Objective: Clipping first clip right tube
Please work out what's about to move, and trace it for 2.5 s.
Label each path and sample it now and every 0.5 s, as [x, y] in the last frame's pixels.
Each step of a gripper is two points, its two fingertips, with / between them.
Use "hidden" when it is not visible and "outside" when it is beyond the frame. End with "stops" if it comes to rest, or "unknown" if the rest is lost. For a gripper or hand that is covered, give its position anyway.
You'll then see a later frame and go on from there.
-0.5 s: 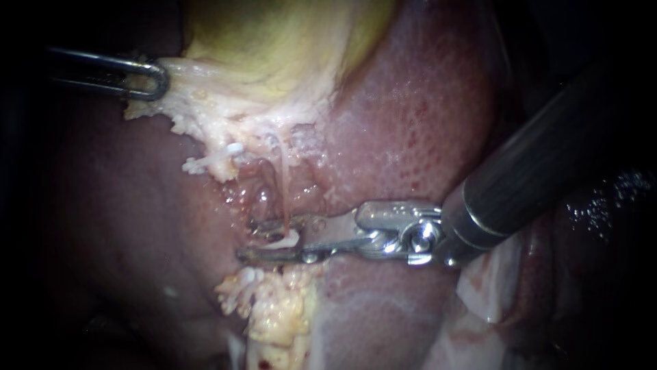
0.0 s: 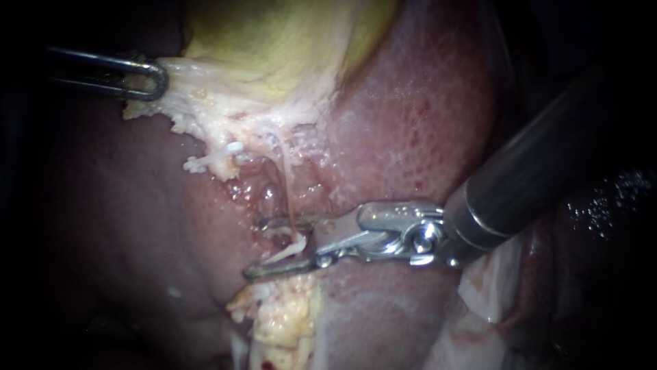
white surgical clip: [284, 246] [304, 250] [299, 263] [287, 269] [297, 277] [293, 277]
right gripper: [258, 223]/[244, 273] [271, 225]/[268, 281] [261, 244]/[263, 296] [247, 250]/[250, 304] [251, 259]/[258, 318] [248, 261]/[255, 311]

